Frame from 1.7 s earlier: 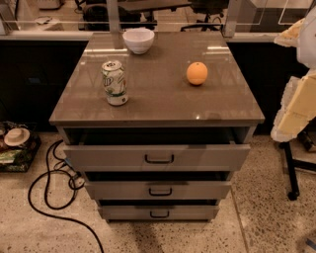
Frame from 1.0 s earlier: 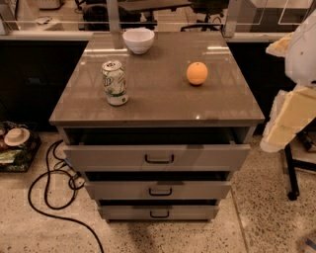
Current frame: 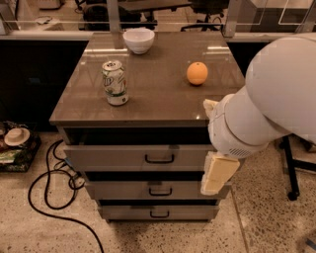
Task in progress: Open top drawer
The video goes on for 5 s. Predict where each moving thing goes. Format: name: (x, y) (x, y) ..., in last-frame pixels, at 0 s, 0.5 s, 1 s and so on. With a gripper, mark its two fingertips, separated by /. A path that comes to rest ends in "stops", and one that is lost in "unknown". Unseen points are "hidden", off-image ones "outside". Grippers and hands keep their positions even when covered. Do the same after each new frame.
white gripper with yellow fingers: (208, 192)/(205, 103) (195, 194)/(191, 110) (183, 201)/(177, 122) (172, 212)/(165, 136) (161, 222)/(153, 150) (163, 223)/(156, 151) (165, 223)/(159, 151) (172, 223)/(165, 151) (172, 221)/(165, 151) (172, 220)/(165, 151) (170, 218)/(163, 151)

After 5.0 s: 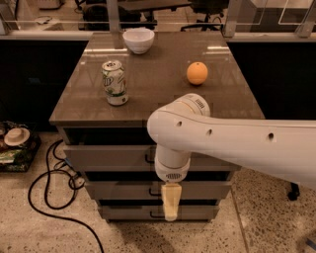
gray drawer with black handle: (157, 150) (157, 150) (157, 150) (157, 150) (157, 154) (157, 158) (157, 160) (157, 161) (157, 162) (157, 164) (157, 166)
white gripper with yellow fingers: (170, 218)/(163, 151) (167, 216)/(161, 150) (164, 214)/(160, 150) (163, 203)/(160, 155) (162, 194)/(160, 163) (162, 185)/(160, 171) (162, 182)/(161, 174) (163, 183)/(161, 176) (163, 184)/(161, 177) (161, 189)/(160, 182) (160, 192)/(159, 186)

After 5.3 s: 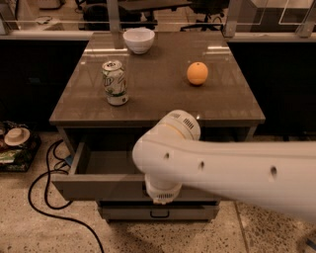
gray drawer with black handle: (157, 167) (157, 171) (157, 172) (157, 169) (157, 161) stops
white gripper with yellow fingers: (160, 194)/(159, 188) (160, 200)/(159, 195) (160, 202)/(159, 196) (161, 211)/(159, 189) (164, 240)/(159, 167) (168, 233)/(162, 159) (178, 211)/(169, 140) (181, 187)/(175, 144) (178, 166)/(177, 159) (177, 164)/(177, 160) (175, 162)/(175, 158)

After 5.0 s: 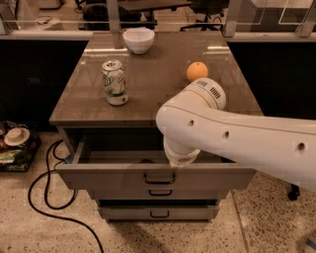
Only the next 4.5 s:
gray drawer with black handle: (157, 161) (157, 161) (157, 161) (157, 162) (157, 164) (157, 170) (157, 177) (157, 182) (157, 187) (157, 190)
white gripper with yellow fingers: (175, 162)/(175, 158) (176, 160)/(176, 156) (182, 160)/(181, 156) (182, 165)/(181, 161) (183, 169)/(182, 166) (182, 181)/(181, 177) (182, 192)/(181, 188) (181, 202)/(180, 198) (178, 211)/(177, 207) (175, 217)/(174, 213)

